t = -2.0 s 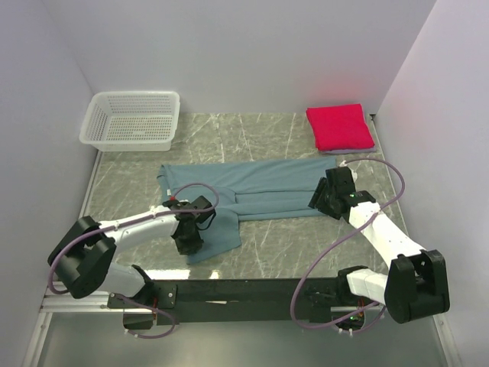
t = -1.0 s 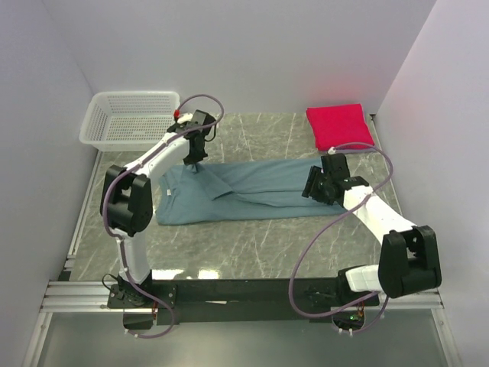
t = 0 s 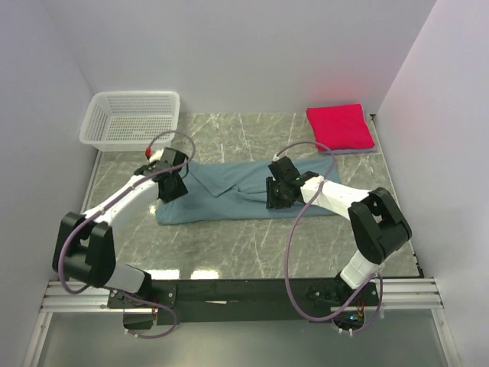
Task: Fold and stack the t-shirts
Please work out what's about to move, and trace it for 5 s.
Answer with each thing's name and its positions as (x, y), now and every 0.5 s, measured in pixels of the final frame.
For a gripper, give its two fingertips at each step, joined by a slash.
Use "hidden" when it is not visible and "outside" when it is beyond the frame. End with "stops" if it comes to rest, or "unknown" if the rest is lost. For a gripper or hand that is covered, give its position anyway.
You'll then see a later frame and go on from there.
blue-grey t-shirt: (251, 190) (251, 190) (251, 190) (251, 190) (251, 190) (251, 191) (253, 201) (255, 211) (254, 216) stops
robot's left gripper: (172, 199)/(181, 194) (169, 215)/(175, 212) (166, 216)/(175, 212) (157, 214)/(170, 205) (155, 223)/(170, 213) (175, 202)/(186, 195) (178, 201)/(189, 196) (186, 165)/(202, 162) (194, 154)/(209, 149) (213, 174)/(223, 170) (216, 179)/(222, 176)
robot's right gripper: (268, 207)/(275, 207) (273, 202)/(277, 202) (315, 168)/(325, 172) (316, 187)/(326, 193) (316, 194)/(326, 199) (280, 193)/(291, 193) (274, 211)/(285, 210) (248, 261)/(258, 256) (266, 223)/(277, 222) (272, 225)/(282, 224) (273, 225)/(283, 225)

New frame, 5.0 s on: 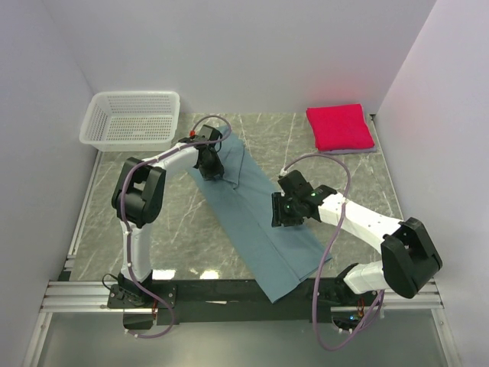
robot's left gripper: (216, 179)/(222, 176) (220, 178)/(220, 178) (220, 178)/(220, 177) (220, 180)/(224, 177) (219, 180)/(223, 178) (221, 177)/(221, 177) (222, 179)/(222, 179) (221, 181)/(224, 179) (220, 164)/(228, 161) (239, 150)/(242, 149) (240, 148)/(245, 146)

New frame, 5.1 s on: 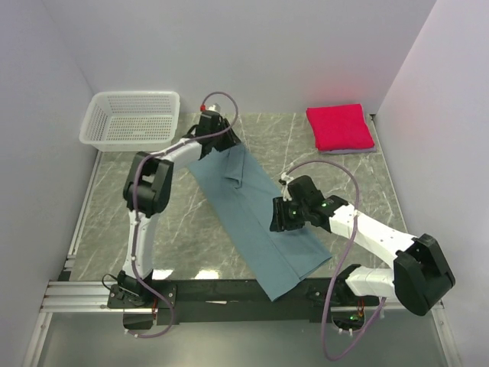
blue-grey t-shirt: (254, 214) (254, 214) (251, 209) (236, 194) (233, 191) (233, 191) (233, 191) (233, 191) (233, 191) (233, 191) (231, 196)
robot's left gripper: (234, 145)/(241, 142) (208, 162)/(213, 160) (204, 162)/(210, 160) (200, 141)/(212, 139) (200, 121)/(219, 117) (208, 168)/(228, 163) (203, 240)/(223, 235) (207, 262)/(219, 258) (208, 268)/(217, 265) (213, 270)/(217, 268) (211, 277)/(211, 277)
robot's right gripper: (270, 229)/(279, 228) (256, 248)/(263, 243) (248, 254)/(255, 248) (220, 236)/(228, 231) (265, 221)/(277, 219) (276, 242)/(288, 240) (281, 249)/(284, 249) (282, 250)/(282, 250) (281, 251)/(281, 251) (280, 251)/(280, 251) (279, 263)/(279, 263)

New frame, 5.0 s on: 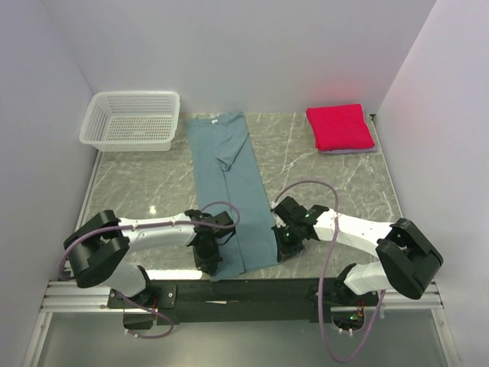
blue-grey t-shirt: (231, 196) (231, 190) (231, 178) stops
robot's left gripper: (213, 275)/(213, 275) (200, 249)/(200, 249) (198, 191)/(198, 191) (196, 185)/(196, 185) (189, 185)/(203, 180) (212, 197)/(216, 196) (206, 215)/(209, 214) (209, 217)/(209, 217) (202, 223)/(202, 223) (195, 216)/(207, 211) (191, 226)/(206, 221)
robot's right gripper: (279, 260)/(279, 260) (269, 241)/(269, 241) (264, 193)/(264, 193) (262, 182)/(262, 182) (261, 180)/(267, 179) (249, 187)/(252, 187) (240, 172)/(243, 172) (245, 208)/(249, 209) (263, 211)/(266, 212) (263, 212)/(274, 212) (263, 219)/(270, 218)

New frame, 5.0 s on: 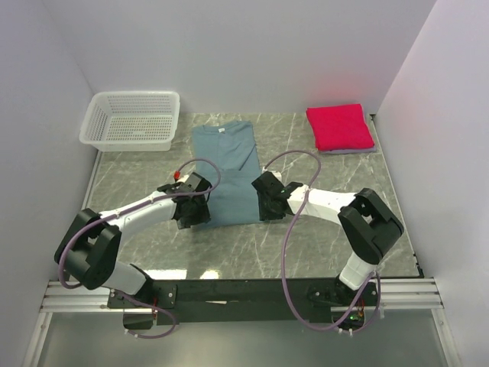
blue-grey t-shirt: (231, 175) (231, 175) (231, 175) (234, 190) (239, 211) (237, 200) (236, 195) (236, 193) (235, 191) (235, 189) (234, 187)
robot's left gripper: (191, 226)/(206, 222) (193, 230)/(206, 227) (197, 229)/(206, 226) (206, 234)/(206, 234) (206, 262)/(206, 262) (200, 202)/(200, 202) (199, 184)/(199, 184) (200, 180)/(200, 180) (184, 177)/(203, 169) (206, 168)/(212, 165) (205, 164)/(212, 160)
robot's right gripper: (263, 219)/(269, 218) (265, 219)/(265, 219) (265, 219)/(265, 219) (267, 228)/(267, 228) (285, 249)/(285, 249) (273, 189)/(273, 189) (265, 169)/(265, 169) (260, 165)/(260, 165) (264, 156)/(272, 157) (247, 154)/(252, 156) (251, 156)/(254, 160)

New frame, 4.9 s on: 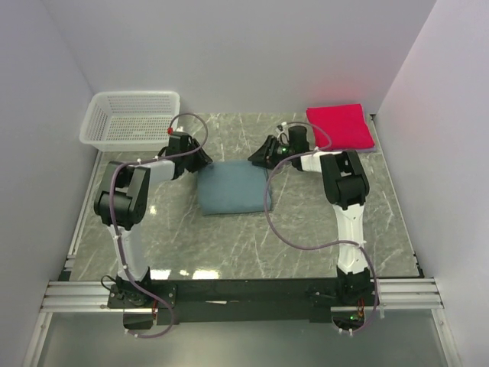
robot's left gripper: (206, 165)/(212, 161) (206, 151)/(215, 147) (210, 206)/(214, 202) (206, 197)/(211, 193) (207, 215)/(208, 214) (204, 214)/(206, 213) (205, 184)/(217, 178) (256, 196)/(269, 201) (262, 207)/(271, 215) (267, 211)/(267, 211) (264, 207)/(264, 207)
robot's right gripper: (249, 159)/(252, 162) (249, 159)/(251, 162) (252, 199)/(255, 203) (244, 189)/(247, 192) (224, 208)/(227, 211) (260, 199)/(263, 203) (270, 170)/(278, 175) (316, 183)/(335, 196) (323, 199)/(342, 214) (312, 199)/(329, 213) (283, 185)/(290, 201)

